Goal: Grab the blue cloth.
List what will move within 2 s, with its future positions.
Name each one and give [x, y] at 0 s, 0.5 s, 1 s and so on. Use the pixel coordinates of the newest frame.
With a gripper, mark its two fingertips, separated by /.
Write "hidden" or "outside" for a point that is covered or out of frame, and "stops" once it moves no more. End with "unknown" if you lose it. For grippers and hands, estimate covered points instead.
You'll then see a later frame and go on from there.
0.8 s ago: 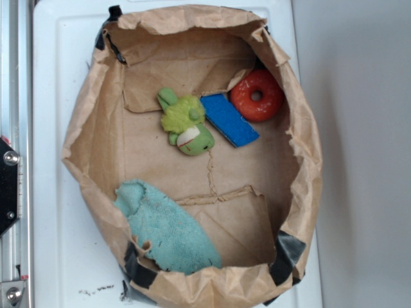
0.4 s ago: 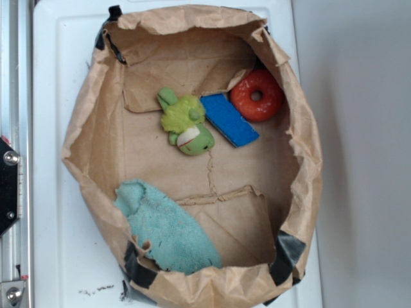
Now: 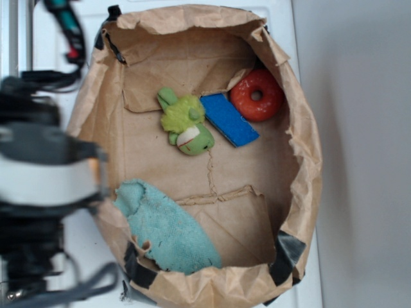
black robot gripper: [35, 215]/[35, 141] [104, 187]/[109, 119] [172, 159]/[183, 96] [173, 188]/[186, 129] [174, 216]/[190, 161]

